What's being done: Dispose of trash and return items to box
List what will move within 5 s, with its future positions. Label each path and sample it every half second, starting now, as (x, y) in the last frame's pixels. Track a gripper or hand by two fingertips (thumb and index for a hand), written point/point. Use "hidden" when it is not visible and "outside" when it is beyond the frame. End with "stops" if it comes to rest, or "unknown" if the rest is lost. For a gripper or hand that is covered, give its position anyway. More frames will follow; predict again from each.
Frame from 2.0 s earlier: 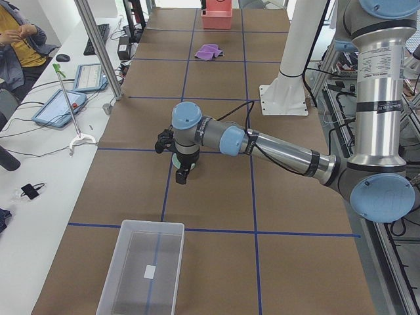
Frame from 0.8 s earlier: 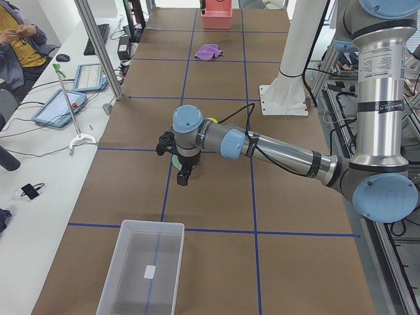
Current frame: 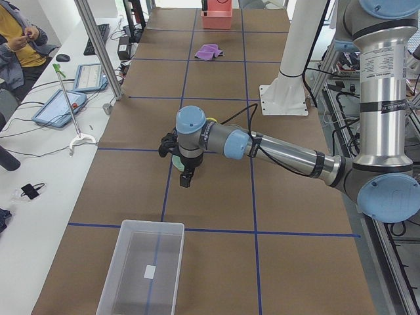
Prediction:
pale green bowl: (184, 161) (184, 161) (184, 161) (182, 162) (179, 162) (175, 163) (169, 191) (160, 241) (152, 258) stops
human hand on the left: (26, 37)/(29, 39) (22, 35)/(26, 38) (19, 34)/(23, 37) (18, 34)/(22, 37) (20, 34)/(23, 37) (21, 35)/(24, 38) (26, 42)/(29, 45) (34, 52)/(37, 56) (38, 53)/(42, 58) (28, 49)/(32, 54) (16, 45)/(21, 49)
human hand on the right: (26, 30)/(28, 36) (23, 30)/(24, 36) (20, 30)/(21, 36) (19, 30)/(20, 36) (19, 31)/(21, 36) (20, 31)/(22, 36) (25, 38)/(27, 43) (31, 48)/(35, 53) (31, 49)/(37, 53) (21, 46)/(28, 49) (10, 41)/(17, 44)
robot's left gripper: (187, 185)/(196, 166) (191, 182)/(196, 164) (184, 181)/(187, 165) (184, 180)/(186, 165) (186, 174)/(187, 170) (182, 162)/(182, 162) (162, 201)/(162, 200) (154, 255)/(155, 254) (149, 274)/(149, 273) (148, 272)/(149, 271) (137, 251)/(138, 238)
robot's right gripper: (206, 16)/(204, 11) (207, 19)/(205, 15) (207, 21)/(205, 16) (207, 21)/(205, 17) (208, 22)/(206, 18) (207, 23)/(205, 18) (205, 24)/(203, 19) (203, 25)/(201, 20) (203, 26)/(200, 21) (202, 27)/(200, 22) (200, 38)/(199, 33)

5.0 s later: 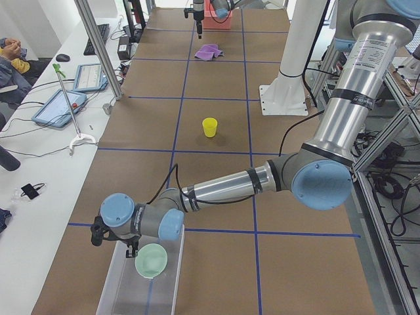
yellow cup: (210, 127) (210, 127) (210, 127) (210, 127) (210, 127) (210, 127) (210, 127) (206, 127) (195, 126) (183, 125) (158, 176)
purple cloth: (209, 53) (208, 52) (208, 52) (207, 52) (205, 40) (203, 27) (203, 18) (207, 13) (213, 9) (218, 5) (220, 7)
robot's left gripper: (137, 249)/(138, 236) (139, 201)/(137, 181) (154, 171)/(148, 153) (178, 145)/(172, 130) (208, 134)/(203, 121) (218, 134)/(214, 123) (218, 135)/(214, 125) (216, 133)/(215, 130) (212, 125)/(211, 125) (189, 125)/(189, 125) (154, 172)/(154, 171)
robot's right gripper: (200, 39)/(199, 33) (204, 49)/(204, 43) (206, 51)/(205, 48) (204, 47)/(204, 47) (201, 28)/(201, 27) (200, 14)/(200, 14) (204, 8)/(204, 8) (208, 2)/(208, 2) outside outside outside

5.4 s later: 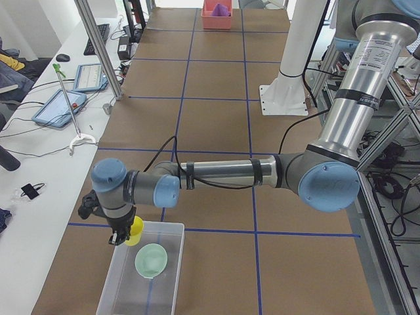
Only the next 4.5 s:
yellow cup: (133, 231) (143, 256) (153, 282) (159, 297) (159, 300) stops
robot's left gripper: (127, 239)/(128, 238) (137, 283)/(138, 282) (154, 299)/(154, 298) (160, 304)/(160, 302) (150, 304)/(151, 280) (143, 240)/(145, 217) (164, 175)/(167, 157) (173, 169)/(175, 151) (177, 166)/(180, 148) (179, 165)/(181, 148)
robot's right gripper: outside outside outside outside (201, 2)/outside (200, 9)/(200, 5) stops

